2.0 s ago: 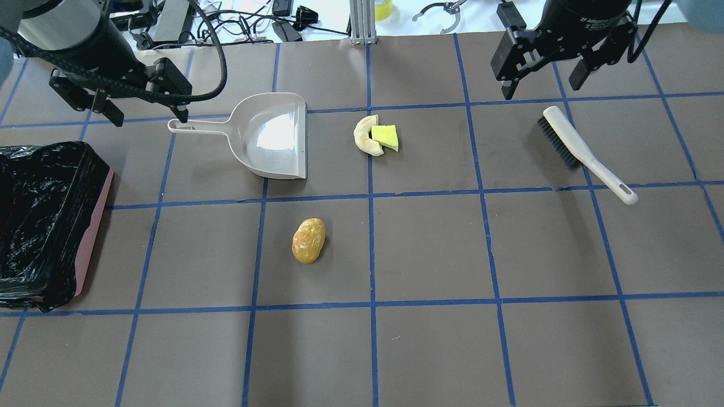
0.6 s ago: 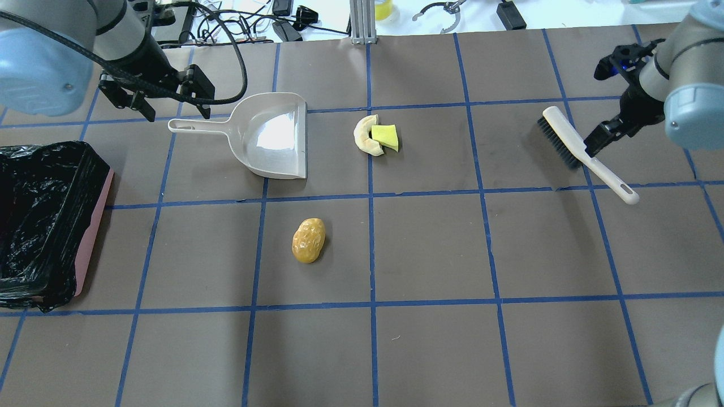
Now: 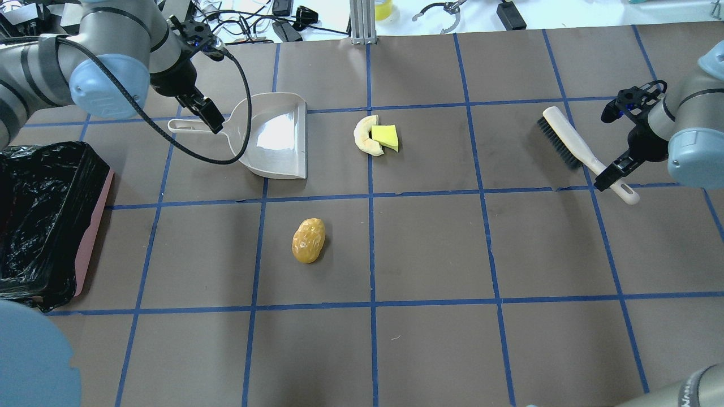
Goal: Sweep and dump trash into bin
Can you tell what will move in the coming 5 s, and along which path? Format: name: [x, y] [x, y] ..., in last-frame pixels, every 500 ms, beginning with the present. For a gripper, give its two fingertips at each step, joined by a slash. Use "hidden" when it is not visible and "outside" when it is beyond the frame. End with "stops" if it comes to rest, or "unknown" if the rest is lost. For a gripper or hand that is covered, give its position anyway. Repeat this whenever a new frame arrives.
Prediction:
white hand brush with black bristles: [580, 150] [580, 150] [576, 154] [578, 147] [556, 131] [500, 126] [468, 131] [435, 136] [415, 140] [396, 141] [370, 142]
pale curved banana-like piece: [365, 136] [365, 136] [365, 136] [365, 136] [365, 136] [365, 136] [365, 136] [365, 136] [365, 136] [355, 135] [334, 132]
yellow sponge piece: [386, 137] [386, 137] [386, 137] [386, 137] [386, 137] [386, 137] [386, 137] [386, 137] [385, 136] [371, 135] [348, 133]
robot's left gripper: [189, 108]/[218, 131] [194, 108]/[194, 141] [198, 119]/[196, 151] [199, 125]/[197, 147] [199, 129]/[198, 141] [200, 128]/[199, 140] [201, 130]/[199, 142] stops
robot's right gripper: [597, 187]/[627, 167] [594, 196]/[620, 177] [601, 191]/[612, 183] [608, 183]/[618, 177] [578, 170]/[591, 166] [499, 167]/[513, 165] [446, 167]/[459, 166] [423, 169]/[435, 168] [411, 174]/[423, 173] [390, 176]/[402, 176] [363, 176]/[375, 177]

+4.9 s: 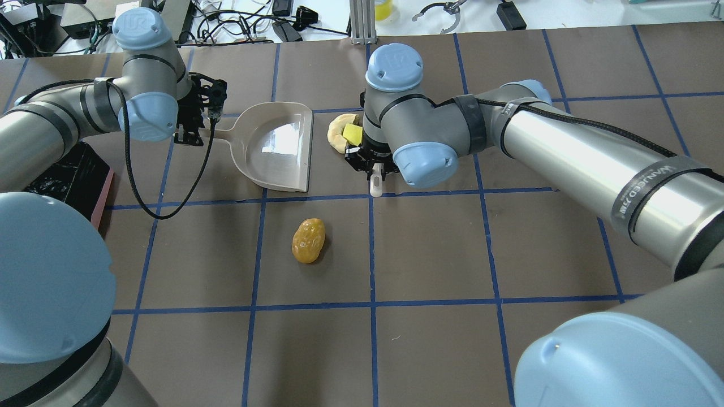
beige dustpan: [267, 145] [266, 146] [266, 146] [266, 146] [263, 144] [252, 151] [235, 168] [235, 193] [239, 220] [240, 233] [240, 234]
white hand brush with black bristles: [377, 142] [341, 137] [315, 147] [294, 155] [292, 158] [315, 176] [350, 209] [344, 230] [330, 248] [308, 248] [281, 243]
pale curved banana-like piece: [339, 133] [308, 125] [288, 130] hidden hidden hidden [252, 145] [256, 166] [260, 192] [261, 203] [260, 203]
yellow sponge piece: [354, 135] [322, 127] hidden hidden hidden hidden [248, 165] [251, 186] [254, 212] hidden hidden
robot's left gripper: [202, 135]/[200, 147] [201, 135]/[198, 147] [201, 135]/[198, 147] [200, 135]/[198, 146] [199, 133]/[197, 144] [192, 131]/[190, 143] [169, 153]/[166, 166] [170, 202]/[167, 216] [174, 221]/[171, 235] stops
robot's right gripper: [370, 177]/[381, 177] [334, 170]/[346, 172] [307, 180]/[319, 183] [281, 187]/[293, 190] [270, 194]/[282, 198] [300, 198]/[313, 200] [336, 249]/[351, 251] [323, 295]/[338, 298] [315, 303]/[329, 305] [294, 289]/[307, 291] [260, 283]/[274, 286]

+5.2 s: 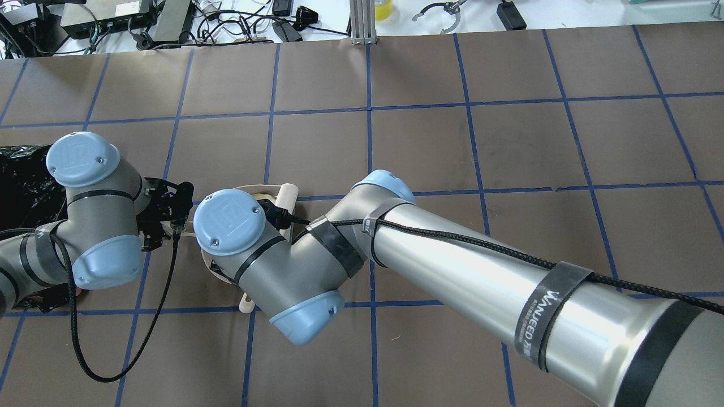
beige dustpan: [240, 234] [238, 232] [229, 205] [198, 164] [98, 141] [23, 162] [1, 175] hidden hidden hidden hidden
white hand brush with black bristles: [270, 242] [270, 238] [307, 205] [375, 155] [477, 112] [550, 109] [578, 122] [570, 138] [572, 142] [571, 146] [571, 148]
pale curved banana-like piece: [260, 203] hidden hidden [210, 138] [106, 116] hidden hidden hidden hidden hidden hidden
yellow sponge piece: hidden hidden hidden [196, 159] [95, 137] hidden hidden hidden hidden hidden [9, 208]
orange-brown potato: hidden hidden hidden [202, 185] [94, 168] hidden hidden [35, 257] [33, 262] stops
robot's left gripper: [171, 225]/[168, 239] [172, 223]/[169, 237] [171, 210]/[168, 224] [133, 171]/[133, 186] [20, 166]/[21, 181] outside outside outside outside outside outside
robot's right gripper: [250, 282]/[263, 286] [243, 281]/[256, 284] [280, 259]/[294, 261] [366, 201]/[381, 201] [469, 156]/[484, 156] [565, 143]/[579, 142] [583, 159]/[596, 159] [576, 175]/[589, 174] [578, 178]/[590, 178] [576, 183]/[589, 183] [576, 184]/[589, 184]

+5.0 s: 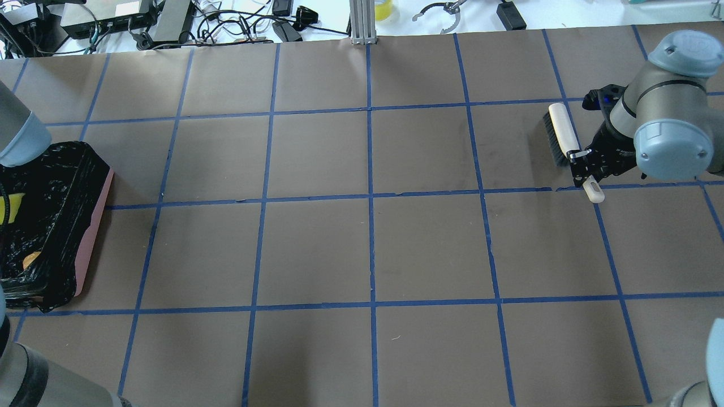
beige dustpan: hidden [20, 70] [76, 63] [145, 69] [189, 95] [232, 122] [257, 141] [254, 146] stops
robot's left gripper: outside outside outside [68, 46]/[68, 62] [151, 106]/[152, 118] [190, 134]/[189, 145] [197, 141]/[194, 152] [192, 138]/[189, 149] [191, 139]/[189, 150] [191, 125]/[185, 152] [193, 99]/[201, 128]
robot's right gripper: [576, 184]/[588, 184] [573, 186]/[589, 185] [569, 184]/[594, 184] [574, 168]/[606, 167] [574, 137]/[618, 136] [543, 127]/[593, 130] [506, 131]/[559, 135] [493, 129]/[549, 134] [491, 127]/[548, 133] [503, 109]/[563, 114] [522, 104]/[587, 105]

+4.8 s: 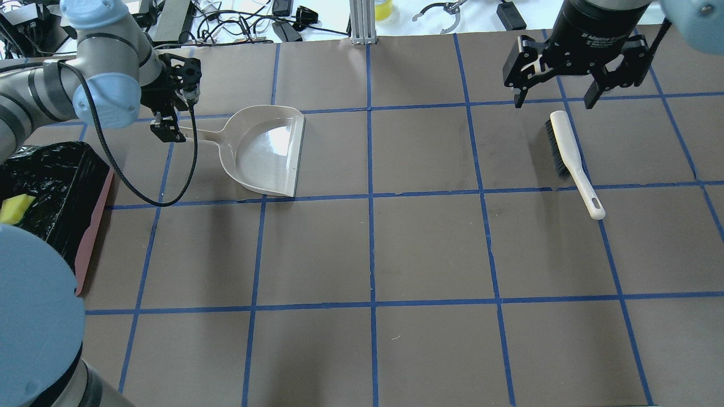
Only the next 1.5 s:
robot's left gripper: [186, 114]/[184, 142] [196, 88]/[223, 118] [172, 130]/[224, 134] [141, 152]/[202, 143]
robot's right gripper: [518, 103]/[582, 105] [522, 110]/[587, 111] [506, 105]/[571, 103] [493, 97]/[558, 94]

